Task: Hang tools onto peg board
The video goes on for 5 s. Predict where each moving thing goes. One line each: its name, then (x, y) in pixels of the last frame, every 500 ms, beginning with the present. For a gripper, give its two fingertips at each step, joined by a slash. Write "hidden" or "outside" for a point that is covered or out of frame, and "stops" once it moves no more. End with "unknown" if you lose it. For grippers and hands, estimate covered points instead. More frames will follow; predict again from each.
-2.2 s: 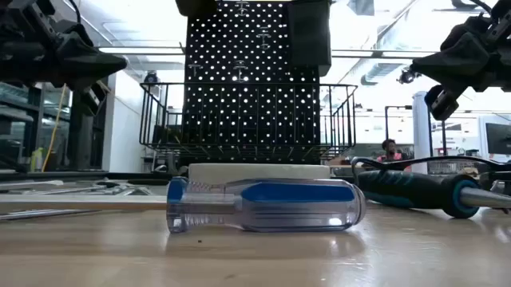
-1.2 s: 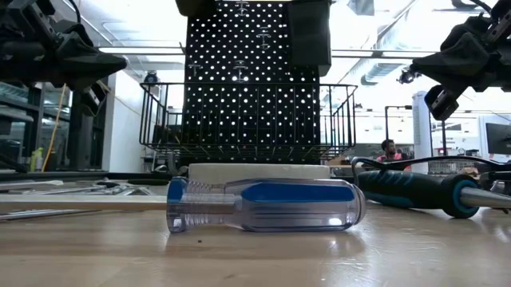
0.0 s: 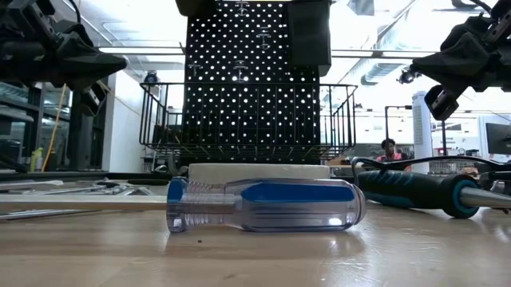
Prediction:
robot's left gripper: (126, 66)/(126, 66) (134, 17)/(134, 17) outside outside (63, 13)/(63, 13) (74, 42)/(74, 42) (63, 78)/(63, 78) outside outside outside outside
robot's right gripper: (408, 80)/(408, 80) (408, 80)/(408, 80) (396, 45)/(396, 45) (414, 3)/(414, 3) outside (410, 59)/(410, 59) (468, 119)/(468, 119) (437, 127)/(437, 127) (412, 118)/(412, 118) (401, 121)/(401, 121) (397, 121)/(397, 121)

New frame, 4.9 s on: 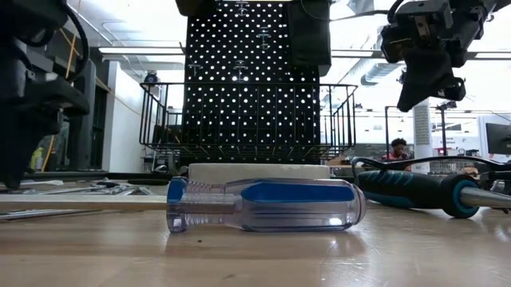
red and clear handled screwdriver: (20, 186) (16, 185) (18, 140) (77, 96) (136, 52) (186, 21) (221, 11) hidden hidden hidden hidden
robot's left gripper: outside/(2, 198) outside outside outside (158, 22)/(158, 22) (238, 8)/(238, 8) outside outside outside outside outside
robot's right gripper: (399, 121)/(399, 121) (396, 121)/(396, 121) (401, 121)/(401, 121) (367, 17)/(367, 17) outside outside outside outside outside outside outside

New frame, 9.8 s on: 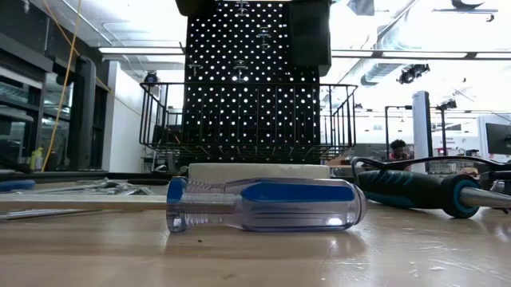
red and clear handled screwdriver: hidden hidden (261, 6) (263, 8) (264, 11) (266, 13) (265, 20) (265, 28) stops

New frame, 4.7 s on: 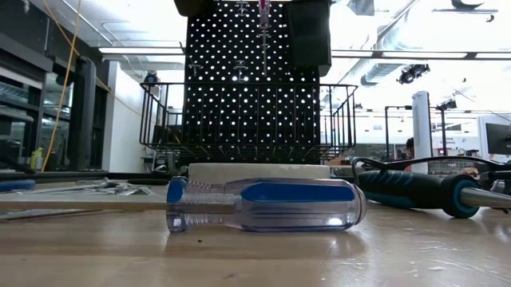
silver combination wrench: (68, 188) (68, 188) (68, 188) (68, 188) (68, 188) (68, 188) (68, 188) (68, 188) (67, 189) (66, 185) (63, 165)
robot's left gripper: outside outside outside outside outside (69, 51)/(59, 27) (101, 143)/(114, 138) (87, 164)/(102, 164) (89, 182)/(102, 184) (90, 197)/(92, 198) (104, 160)/(104, 160)

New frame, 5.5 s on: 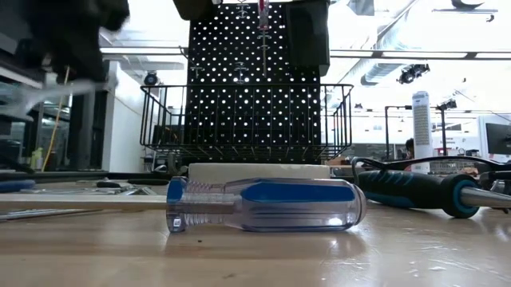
silver combination wrench: (53, 92) hidden (163, 4) (166, 14) (171, 41) (174, 55) (174, 63) (176, 69) (176, 75) (179, 80) (186, 79)
robot's left gripper: (108, 81)/(108, 81) outside outside outside (179, 26)/(179, 26) (181, 40)/(181, 40) (177, 49)/(177, 49) (179, 53)/(179, 53) (179, 60)/(179, 60) (178, 66)/(179, 63) (167, 64)/(167, 50)

